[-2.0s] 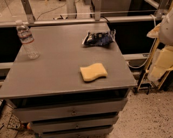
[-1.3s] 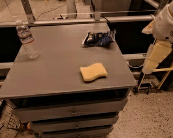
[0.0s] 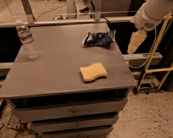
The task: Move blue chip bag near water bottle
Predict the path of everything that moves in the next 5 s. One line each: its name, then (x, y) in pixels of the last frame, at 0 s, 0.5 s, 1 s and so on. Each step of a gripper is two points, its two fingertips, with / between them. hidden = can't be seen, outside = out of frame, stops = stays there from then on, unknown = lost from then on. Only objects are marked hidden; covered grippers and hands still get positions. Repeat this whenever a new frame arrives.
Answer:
robot gripper with yellow fingers: (130, 52)/(130, 21) (127, 48)/(128, 18) (123, 45)/(126, 16) (118, 45)/(123, 17) (114, 45)/(119, 18) (112, 45)/(116, 19) (110, 46)/(114, 21) (109, 45)/(111, 28) (109, 40)/(111, 31) (110, 35)/(110, 32) (108, 32)/(108, 29)

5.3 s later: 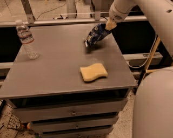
blue chip bag: (98, 34) (92, 35) (88, 35) (77, 39) (64, 45) (53, 49) (46, 53) (41, 55) (41, 55) (41, 58) (42, 59)
robot gripper with yellow fingers: (107, 30)/(107, 27) (101, 28)/(100, 25) (96, 27)/(95, 24) (84, 29)/(83, 25) (71, 33)/(69, 30) (62, 38)/(60, 34) (56, 42)/(53, 38) (52, 44)/(50, 40) (51, 44)/(49, 40) (54, 50)/(45, 37) (59, 56)/(43, 29)

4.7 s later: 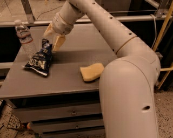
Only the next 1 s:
robot gripper with yellow fingers: (54, 51)/(44, 36) (60, 55)/(45, 29) (65, 55)/(50, 29)

